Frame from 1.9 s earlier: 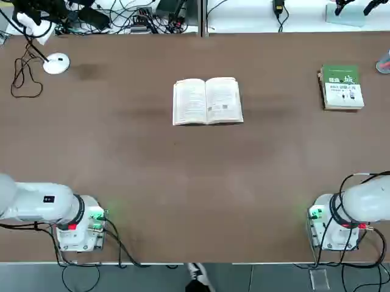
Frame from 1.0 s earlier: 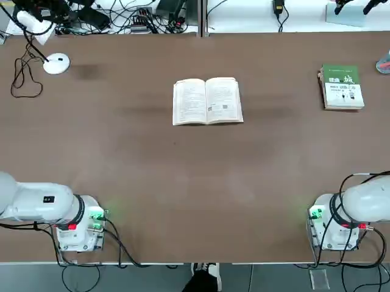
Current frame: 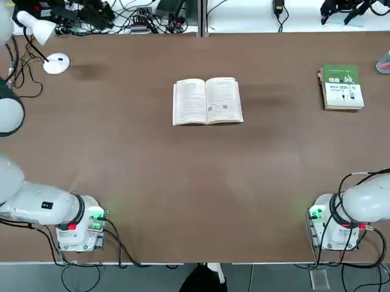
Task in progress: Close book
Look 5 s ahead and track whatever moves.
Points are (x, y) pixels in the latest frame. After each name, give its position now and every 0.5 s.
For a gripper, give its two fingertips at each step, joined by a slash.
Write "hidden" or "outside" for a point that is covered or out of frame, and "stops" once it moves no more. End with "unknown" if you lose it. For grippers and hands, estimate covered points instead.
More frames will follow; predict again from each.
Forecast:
left gripper: (101, 27)/(113, 26) (129, 38)/(135, 36) (149, 47)/(152, 46) (162, 55)/(165, 53) (173, 61)/(176, 59) (182, 65)/(185, 64) (185, 68)/(187, 65) (186, 69)/(189, 66) (186, 69)/(189, 67) (186, 71)/(188, 69) (186, 72)/(189, 71)
right gripper: (323, 24)/(346, 24) (320, 31)/(329, 32) (307, 38)/(310, 39) (289, 44)/(291, 47) (273, 52)/(275, 55) (258, 60)/(261, 62) (251, 67)/(253, 69) (243, 73)/(245, 75) (238, 75)/(240, 78) (236, 80)/(239, 83) (233, 84)/(235, 86)

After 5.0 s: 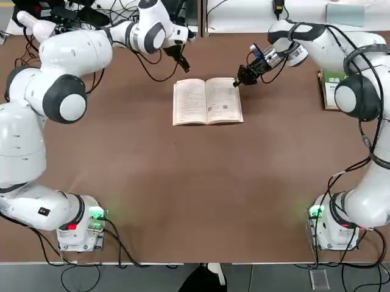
left gripper: (186, 72)/(189, 71) (187, 74)/(190, 72) (189, 77)/(191, 75) (191, 79)/(194, 77) (194, 79)/(196, 77) (195, 81)/(197, 79) stops
right gripper: (233, 84)/(235, 86) (232, 89)/(233, 92) (230, 92)/(232, 94) (230, 93)/(232, 96) (230, 93)/(233, 96) (231, 96)/(233, 98) stops

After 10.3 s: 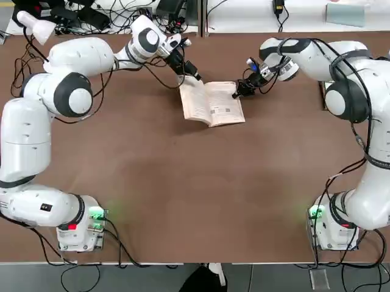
white paperback book: (211, 101) (213, 100) (216, 100) (221, 99) (224, 100) stops
left gripper: (197, 82)/(201, 78) (197, 80)/(201, 77) (195, 80)/(202, 76) (191, 80)/(203, 76) (191, 80)/(203, 76) (190, 78)/(202, 74) (188, 73)/(199, 68) (183, 66)/(196, 61) (176, 58)/(192, 53) (161, 47)/(180, 44) (143, 37)/(162, 37)
right gripper: (232, 96)/(235, 99) (232, 96)/(235, 99) (232, 96)/(235, 99) (232, 96)/(235, 99) (233, 96)/(236, 98) (236, 94)/(238, 96) (240, 88)/(242, 91) (247, 85)/(249, 87) (255, 82)/(257, 84) (265, 74)/(271, 76) (276, 68)/(288, 68)

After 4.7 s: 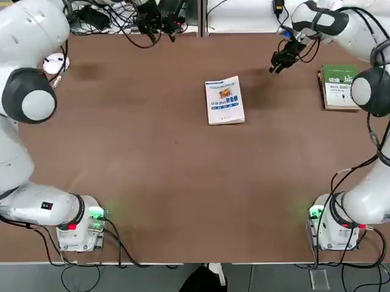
left gripper: (155, 43)/(174, 41) (134, 34)/(155, 35) (116, 28)/(137, 27) (92, 27)/(115, 26) (73, 26)/(97, 25) (60, 25)/(85, 24) (53, 27)/(79, 25) (46, 30)/(73, 28) (38, 35)/(67, 36) (32, 40)/(61, 41) (28, 41)/(57, 41)
right gripper: (270, 71)/(277, 73) (281, 66)/(296, 64) (297, 60)/(314, 54) (316, 46)/(335, 39) (326, 37)/(347, 30) (326, 39)/(349, 35) (328, 33)/(352, 31) (332, 26)/(358, 25) (336, 19)/(364, 19) stops

